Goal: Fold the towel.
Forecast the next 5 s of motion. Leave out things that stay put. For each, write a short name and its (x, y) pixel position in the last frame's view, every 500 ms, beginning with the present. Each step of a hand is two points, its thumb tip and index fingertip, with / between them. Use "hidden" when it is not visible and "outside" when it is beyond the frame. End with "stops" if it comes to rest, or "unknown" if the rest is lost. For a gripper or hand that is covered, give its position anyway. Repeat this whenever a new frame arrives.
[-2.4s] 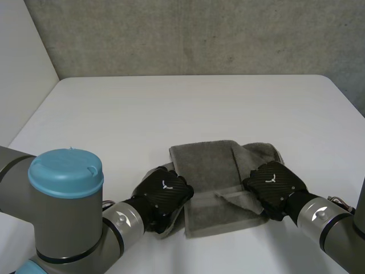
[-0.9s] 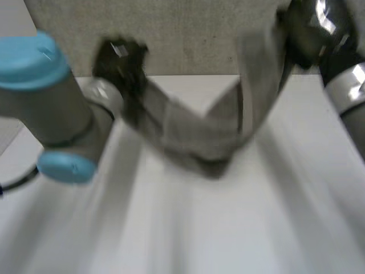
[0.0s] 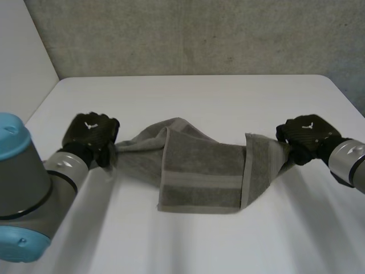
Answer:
gray towel: (202, 167) (190, 131) (191, 116) (202, 136) (206, 155) (210, 170) (210, 170) (210, 168) (208, 153) (207, 109) (189, 37)
left robot hand: (108, 161)/(115, 140) (81, 100)/(88, 71) (108, 78)/(113, 55) (112, 122)/(119, 102) (117, 139)/(124, 118) (120, 152)/(128, 130) (116, 151)/(124, 129) (114, 151)/(122, 129) (108, 141)/(116, 120) (105, 85)/(111, 64) outside
right robot hand: (294, 159)/(281, 140) (330, 104)/(316, 80) (301, 75)/(290, 54) (289, 115)/(276, 94) (300, 137)/(283, 103) (296, 149)/(274, 102) (224, 181)/(191, 145) (186, 197)/(161, 177) (234, 146)/(217, 125) (285, 70)/(270, 47) (298, 10)/(285, 0)

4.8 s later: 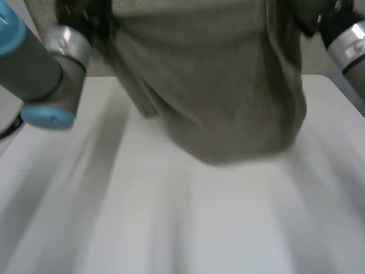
gray towel: (208, 74) (185, 95) (187, 144) (191, 149) (192, 145) (193, 142) (200, 141) (208, 142) (202, 44) (199, 107) (205, 141)
left robot hand: (106, 34)/(111, 14) (107, 146)/(114, 125) (110, 141)/(117, 120) (112, 138)/(119, 116) (111, 138)/(119, 116) (111, 138)/(118, 115) (108, 122)/(116, 99) (105, 102)/(114, 79) (86, 37)/(93, 17) (102, 128)/(111, 107) (91, 155)/(105, 129)
right robot hand: (301, 27)/(288, 5) (279, 88)/(263, 74) (268, 173)/(234, 140) (272, 191)/(234, 150) (276, 182)/(251, 150) (279, 173)/(267, 150) (294, 137)/(281, 114) (312, 94)/(294, 70) (324, 40)/(313, 15) (291, 133)/(276, 113) (320, 153)/(295, 130)

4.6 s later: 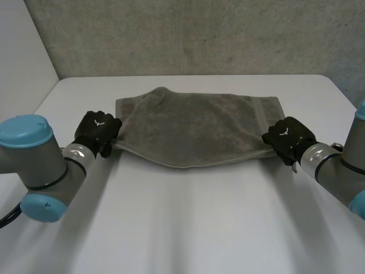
gray towel: (198, 128) (207, 145) (215, 148) (214, 147) (210, 145) (208, 142) (206, 143) (206, 144) (206, 144) (205, 143) (244, 149)
left robot hand: (107, 154)/(117, 134) (87, 155)/(102, 128) (114, 138)/(125, 116) (122, 131)/(135, 97) (117, 122)/(132, 78) (113, 116)/(126, 72) (109, 119)/(122, 76) (102, 124)/(117, 81) (105, 130)/(121, 82) (114, 160)/(129, 103) (104, 150)/(117, 91)
right robot hand: (283, 159)/(266, 141) (329, 151)/(302, 127) (306, 134)/(287, 116) (290, 127)/(274, 101) (296, 116)/(279, 76) (302, 126)/(282, 80) (302, 140)/(280, 94) (302, 143)/(280, 96) (307, 157)/(290, 114) (306, 159)/(294, 145) (336, 113)/(322, 94)

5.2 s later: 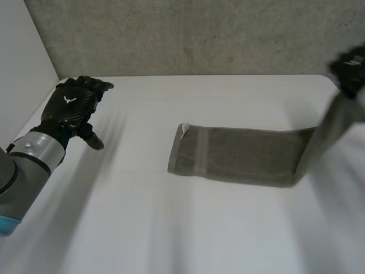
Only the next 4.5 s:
gray towel: (259, 152) (224, 154) (224, 154) (219, 154) (215, 155) (211, 155) (207, 154) (204, 154) (203, 155) (205, 157)
left robot hand: (100, 147)/(112, 86) (120, 143)/(135, 82) (168, 150)/(189, 91) (165, 150)/(183, 100) (163, 151)/(176, 108) (157, 148)/(165, 107) (145, 140)/(150, 89) (134, 131)/(135, 72) (147, 129)/(150, 68) (178, 159)/(186, 107)
right robot hand: (348, 94)/(333, 73) (193, 158)/(174, 130) (277, 179)/(258, 131) (274, 182)/(257, 140) (272, 185)/(255, 149) (256, 184)/(240, 155) (222, 180)/(206, 156) (187, 176)/(171, 157) (204, 157)/(184, 118) (228, 165)/(210, 119)

